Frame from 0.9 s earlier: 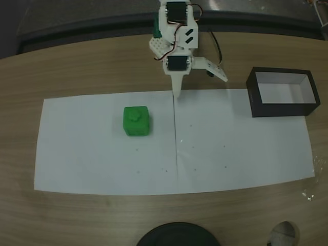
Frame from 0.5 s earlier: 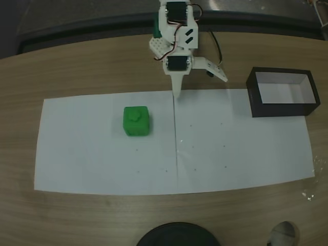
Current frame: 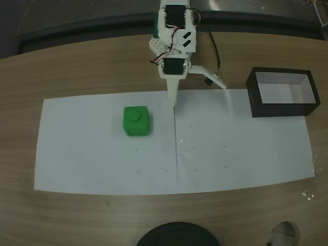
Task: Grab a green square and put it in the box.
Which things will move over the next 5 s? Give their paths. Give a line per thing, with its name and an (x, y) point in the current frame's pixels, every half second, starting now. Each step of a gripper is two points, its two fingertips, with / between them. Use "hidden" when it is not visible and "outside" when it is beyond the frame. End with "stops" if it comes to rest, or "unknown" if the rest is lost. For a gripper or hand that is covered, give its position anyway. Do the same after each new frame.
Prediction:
green cube: (136, 121) (136, 121) (136, 121) (136, 121) (137, 118) (176, 102) (225, 82) (273, 63) (281, 69) (278, 80) (275, 92)
white robot gripper: (172, 106)/(173, 103) (122, 88)/(131, 91) (130, 122)/(138, 101) (131, 135)/(139, 107) (133, 130)/(138, 109) (177, 110)/(174, 96) (230, 87)/(219, 79) (283, 63)/(264, 63) outside outside outside

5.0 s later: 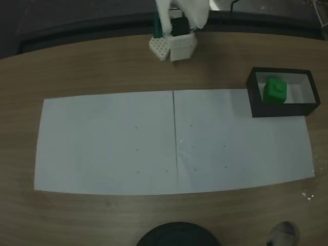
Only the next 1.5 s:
white robot gripper: outside (177, 31)/(177, 28) (170, 92)/(171, 90) (171, 99)/(171, 96)

